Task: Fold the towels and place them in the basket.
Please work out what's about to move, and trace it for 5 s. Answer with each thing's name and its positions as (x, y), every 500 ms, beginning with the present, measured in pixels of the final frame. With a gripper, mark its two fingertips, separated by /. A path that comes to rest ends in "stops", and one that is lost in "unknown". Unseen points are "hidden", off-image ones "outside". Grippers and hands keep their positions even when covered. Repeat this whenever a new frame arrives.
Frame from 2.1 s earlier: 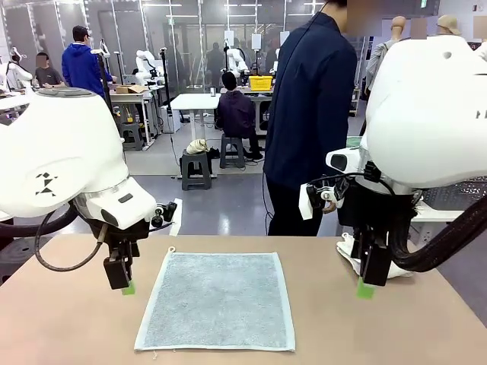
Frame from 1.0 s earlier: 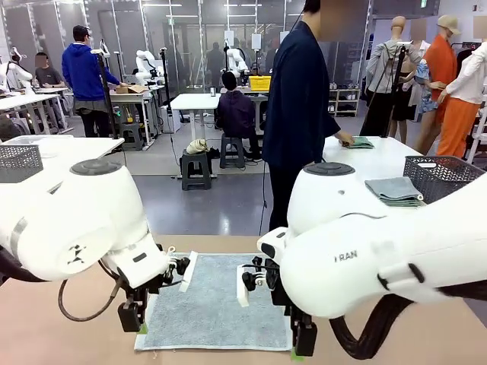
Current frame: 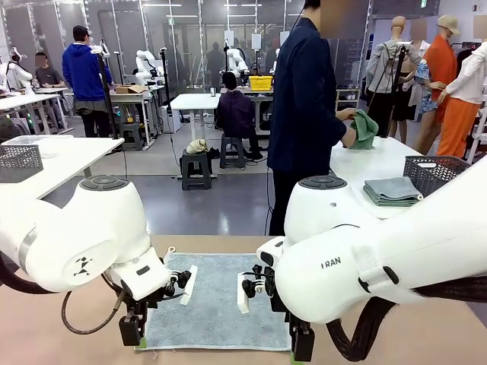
light blue towel: (218, 301) (218, 301) (218, 301) (218, 301) (218, 301) (218, 301) (218, 301) (218, 301) (219, 301) (219, 297) (219, 290)
robot's left gripper: (142, 348)/(154, 310) (141, 358)/(153, 320) (138, 363)/(150, 326) outside/(149, 331) outside/(148, 339) outside/(147, 342) (142, 358)/(147, 343) (147, 348)/(147, 348) (149, 344)/(149, 344) (152, 322)/(152, 322) (145, 315)/(145, 314)
robot's right gripper: (289, 325)/outside (290, 328)/outside (283, 331)/outside (280, 333)/outside (281, 337)/outside (281, 339)/outside (281, 337)/(283, 362) (281, 346)/(281, 348) (281, 345)/(281, 347) (282, 334)/(282, 336) (282, 316)/(283, 318)

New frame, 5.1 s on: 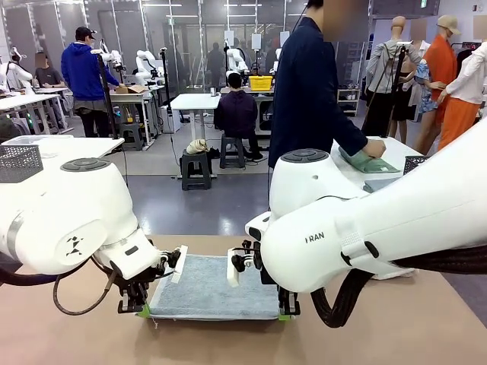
light blue towel: (219, 289) (219, 288) (220, 285) (222, 281) (224, 276) stops
robot's left gripper: (145, 315)/(145, 314) (145, 312)/(145, 312) (154, 284)/(154, 284) (166, 260)/(167, 260) (169, 248)/(169, 247) (176, 250)/(176, 250) (174, 252)/(174, 251) (173, 252)/(173, 242) (164, 237)/(165, 223) (143, 249)/(147, 232) (116, 244)/(124, 227)
robot's right gripper: (282, 316)/(283, 318) (283, 316)/(283, 318) (283, 290)/(283, 291) (278, 270)/(278, 272) (282, 258)/(282, 259) (281, 255)/(281, 256) (277, 255)/(277, 257) (275, 247)/(277, 260) (277, 236)/(277, 250) (284, 240)/(270, 253) (290, 251)/(270, 264)

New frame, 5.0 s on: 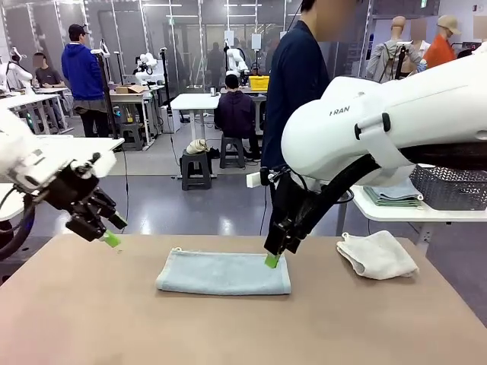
robot's left gripper: (116, 244)/(124, 227) (92, 237)/(104, 221) stops
robot's right gripper: (290, 251)/(270, 264) (290, 247)/(270, 258) (290, 245)/(269, 256) (293, 255)/(267, 265) (296, 260)/(267, 260) (296, 259)/(268, 256) (296, 260)/(268, 258) (297, 266)/(270, 262) (295, 270)/(268, 265) (294, 273)/(268, 268) (289, 275)/(270, 272)

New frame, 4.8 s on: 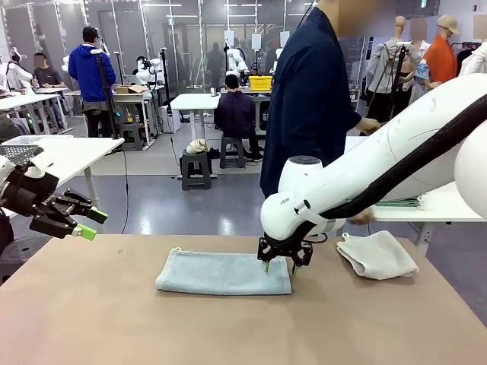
light blue towel: (224, 274) (224, 274) (225, 274) (225, 274) (231, 274) (234, 273) (227, 272) (216, 273) (208, 274) (204, 275) (203, 275)
robot's right gripper: (291, 274)/(269, 270) (289, 275)/(272, 272) (281, 274)/(278, 274) (280, 274)/(278, 273) (284, 273)/(282, 272) (289, 267)/(286, 267) (270, 241)/(268, 241) (235, 237)/(233, 237) (208, 249)/(205, 249) (192, 257)/(190, 257) (199, 256)/(182, 251)

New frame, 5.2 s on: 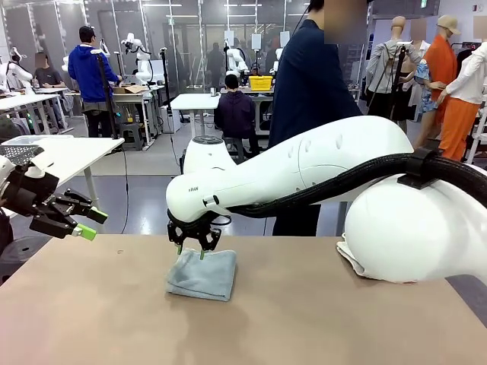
robot's right gripper: (202, 255)/(179, 249) (225, 250)/(197, 246) (259, 249)/(228, 246) (259, 249)/(228, 246) (259, 249)/(228, 246) (258, 249)/(227, 246) (250, 267)/(220, 262) (244, 274)/(216, 267) (242, 275)/(215, 269) (239, 276)/(220, 271) (228, 274)/(226, 274)

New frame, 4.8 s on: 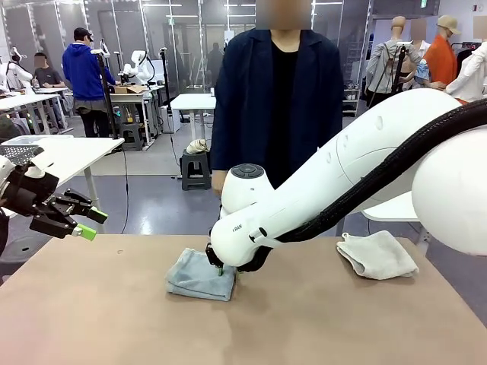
light blue towel: (202, 275) (202, 275) (202, 275) (202, 275) (246, 258) (297, 240) (343, 228) (359, 228) (363, 233) (366, 237) (375, 241)
robot's right gripper: (232, 275)/(223, 273) (228, 274)/(225, 274) (227, 274)/(225, 274) (227, 274)/(226, 273) (252, 244)/(250, 244) (303, 216)/(301, 217) (348, 198)/(346, 198) (366, 205)/(364, 205) (366, 210)/(364, 210) (368, 215)/(366, 215) (384, 228)/(383, 228)

